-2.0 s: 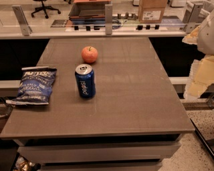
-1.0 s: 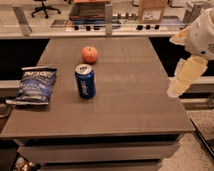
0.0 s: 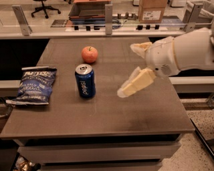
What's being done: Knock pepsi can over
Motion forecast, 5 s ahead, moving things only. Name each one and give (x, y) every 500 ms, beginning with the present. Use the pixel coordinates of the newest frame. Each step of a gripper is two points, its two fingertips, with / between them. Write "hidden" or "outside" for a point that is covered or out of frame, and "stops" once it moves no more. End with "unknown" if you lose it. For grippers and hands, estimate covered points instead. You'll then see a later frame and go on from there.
robot gripper: (120, 94)/(131, 46) (96, 95)/(110, 47) (84, 96)/(98, 51) (77, 97)/(91, 57) (73, 96)/(88, 60) (74, 96)/(88, 61) (77, 97)/(92, 62) (79, 95)/(94, 63) (80, 92)/(93, 65) (80, 88)/(90, 67) (79, 84)/(88, 70)

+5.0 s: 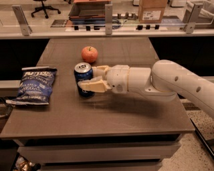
blue pepsi can: (85, 80) (86, 80) (94, 79) (103, 79) (109, 78) (111, 75) (109, 71) (107, 79) (105, 84) (103, 87) (102, 87)
robot gripper: (79, 84)/(88, 70) (81, 84)/(89, 70) (89, 82)/(96, 69) (97, 82)/(104, 69) (102, 81)/(109, 67) (104, 78)/(110, 64) (102, 75)/(108, 62) (100, 83)/(106, 70) (99, 90)/(105, 76) (98, 94)/(104, 80) (96, 96)/(102, 81)

